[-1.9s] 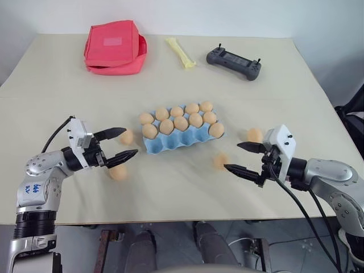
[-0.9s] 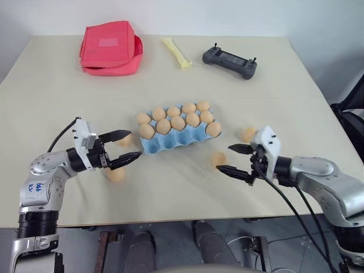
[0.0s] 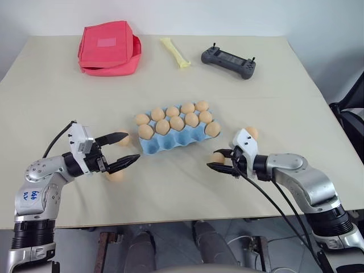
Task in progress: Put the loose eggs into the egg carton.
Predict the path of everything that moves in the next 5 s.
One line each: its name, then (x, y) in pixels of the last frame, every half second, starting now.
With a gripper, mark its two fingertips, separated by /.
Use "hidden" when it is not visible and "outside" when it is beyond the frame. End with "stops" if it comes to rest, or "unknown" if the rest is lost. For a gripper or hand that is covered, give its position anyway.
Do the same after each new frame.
brown egg: (216, 159) (212, 131) (199, 126) (195, 127) (197, 130) (197, 132) (196, 132) (195, 132) stops
brown egg: (250, 134) hidden hidden hidden hidden (248, 134) (248, 133) (246, 131) (217, 122) (183, 128) (177, 134)
brown egg: (115, 173) (113, 173) (112, 174) (112, 174) (114, 173) (114, 173) (112, 174) (111, 176) stops
left gripper: (129, 134)/(140, 155) (129, 131)/(141, 152) (129, 131)/(141, 152) (129, 132)/(142, 152) (128, 132)/(141, 152) (128, 132)/(141, 152) (129, 132)/(143, 150) (129, 131)/(143, 150) (128, 131)/(142, 150) (117, 136)/(132, 156) (108, 137)/(124, 157)
right gripper: (213, 152)/(206, 164) (209, 125)/(201, 137) (197, 118)/(188, 130) (210, 120)/(197, 135) (253, 135)/(237, 150) (274, 136)/(255, 150) (258, 127)/(240, 133) (252, 125)/(234, 130) (220, 115)/(204, 124) (185, 121)/(171, 132) (175, 119)/(162, 137)

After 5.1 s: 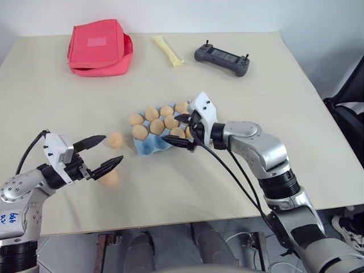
brown egg: (109, 177) (109, 177) (110, 175) (107, 177) (117, 158) (150, 128) (163, 133) (164, 138) stops
left gripper: (106, 136)/(123, 156) (84, 143)/(109, 158) (85, 159)/(113, 168) (100, 169)/(123, 177) (108, 154)/(131, 158) (145, 123)/(163, 133) (155, 122)/(171, 137) (133, 116)/(152, 133) (96, 138)/(118, 151) (96, 133)/(117, 145) (113, 129)/(130, 138)
right gripper: (174, 118)/(162, 138) (201, 121)/(196, 146) (200, 133)/(203, 160) (198, 134)/(201, 161) (204, 134)/(205, 160) (212, 129)/(210, 155) (216, 128)/(211, 154) (215, 127)/(211, 153) (214, 127)/(211, 152) (214, 128)/(212, 153) (217, 128)/(214, 154)

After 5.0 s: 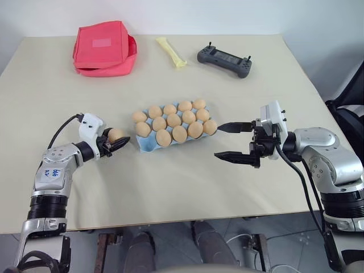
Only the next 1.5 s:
brown egg: (117, 136) (128, 125) (144, 132) (150, 140)
left gripper: (113, 129)/(130, 138) (125, 117)/(144, 127) (143, 125)/(159, 136) (143, 107)/(158, 125)

